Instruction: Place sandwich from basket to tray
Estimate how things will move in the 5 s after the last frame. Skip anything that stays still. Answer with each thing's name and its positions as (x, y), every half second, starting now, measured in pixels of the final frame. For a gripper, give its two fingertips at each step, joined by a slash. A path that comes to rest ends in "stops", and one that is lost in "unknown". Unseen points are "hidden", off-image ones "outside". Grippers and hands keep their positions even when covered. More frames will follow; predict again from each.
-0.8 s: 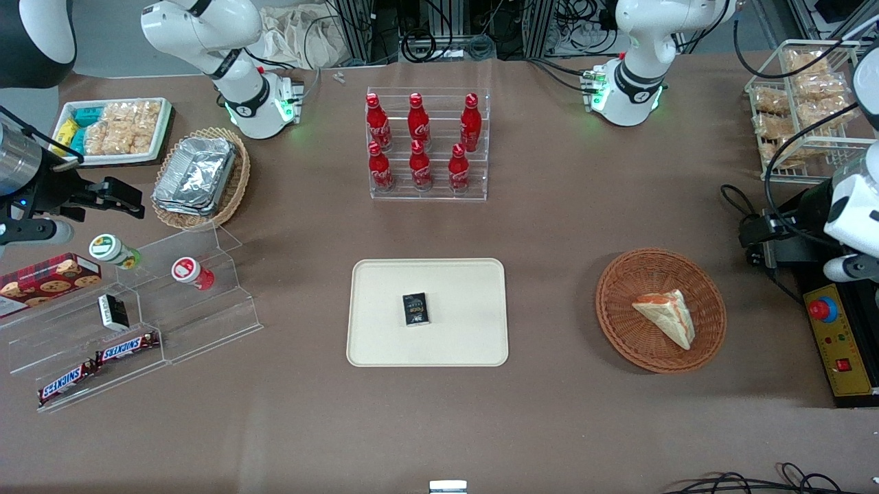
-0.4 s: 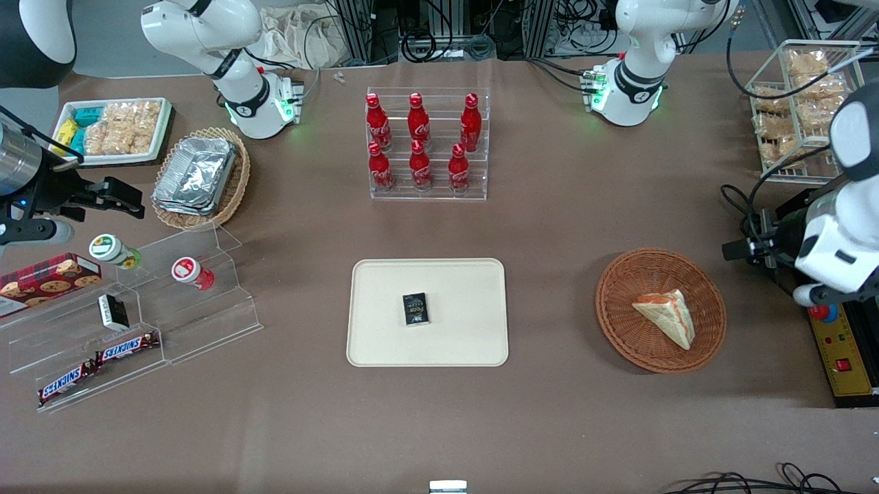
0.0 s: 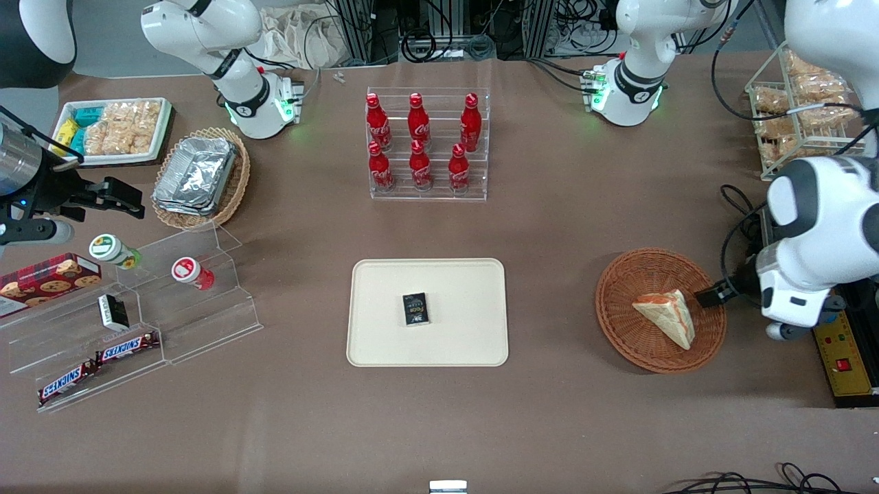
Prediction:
triangular sandwich: (668, 316) (668, 316) (668, 316) (668, 316) (668, 316) hidden hidden hidden hidden (472, 316) (472, 316)
gripper: (704, 304)/(738, 284) (680, 311)/(706, 282) (675, 323)/(696, 293) (669, 325)/(686, 294) (669, 325)/(675, 312) (654, 309)/(660, 301) (539, 314)/(546, 310) (493, 318)/(500, 316) (470, 310)/(488, 309) (476, 310)/(517, 302) (602, 273)/(647, 253)

